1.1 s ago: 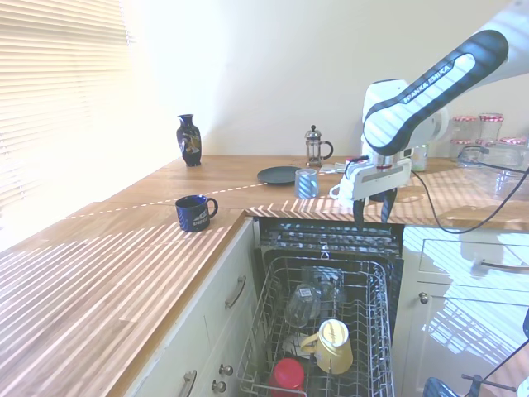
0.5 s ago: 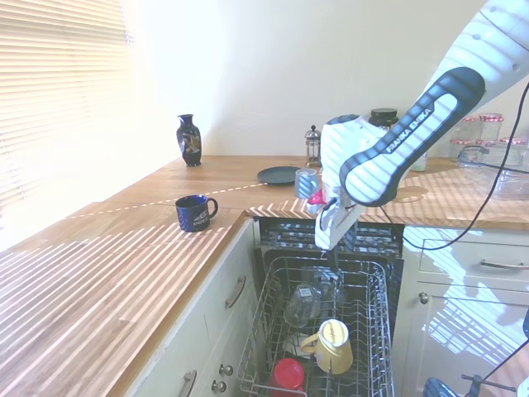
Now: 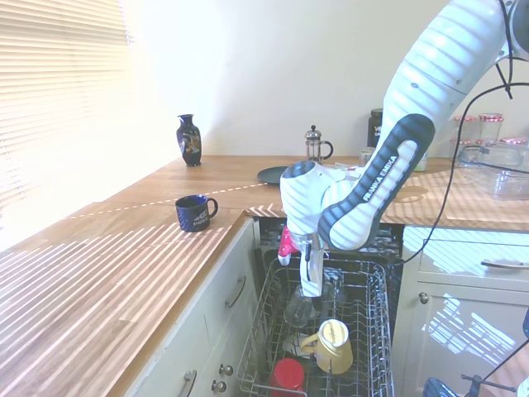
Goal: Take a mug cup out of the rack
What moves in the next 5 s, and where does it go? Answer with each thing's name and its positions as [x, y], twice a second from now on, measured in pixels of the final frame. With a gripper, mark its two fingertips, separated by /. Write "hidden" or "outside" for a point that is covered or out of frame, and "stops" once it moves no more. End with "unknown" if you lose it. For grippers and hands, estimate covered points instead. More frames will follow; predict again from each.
yellow mug: [331, 347] [331, 347] [331, 347] [332, 347] [333, 347] [334, 347] [335, 347] [334, 347] [332, 346] [330, 334] [329, 288]
gripper: [321, 281]/[320, 306] [319, 292]/[325, 318] [321, 311]/[329, 338] [311, 335]/[319, 362] [314, 342]/[324, 369] [315, 343]/[324, 369] [315, 344]/[321, 362] [314, 351]/[317, 360] [313, 353]/[314, 355] [310, 333]/[311, 335] [309, 285]/[310, 288]

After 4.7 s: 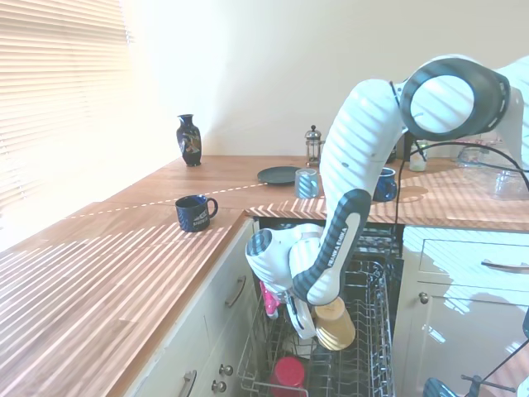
yellow mug: [330, 323] [329, 265] [324, 214] [315, 170] [303, 171] [299, 179] [307, 187] [315, 194] [318, 191] stops
gripper: [309, 317]/[310, 319] [310, 270]/[311, 273] [316, 216]/[317, 218] [301, 170]/[301, 172] [282, 170]/[282, 171] [285, 180]/[284, 181] [293, 188]/[292, 189] [302, 194]/[301, 195] [306, 193]/[306, 194] [305, 192]/[305, 193] [301, 172]/[298, 177]

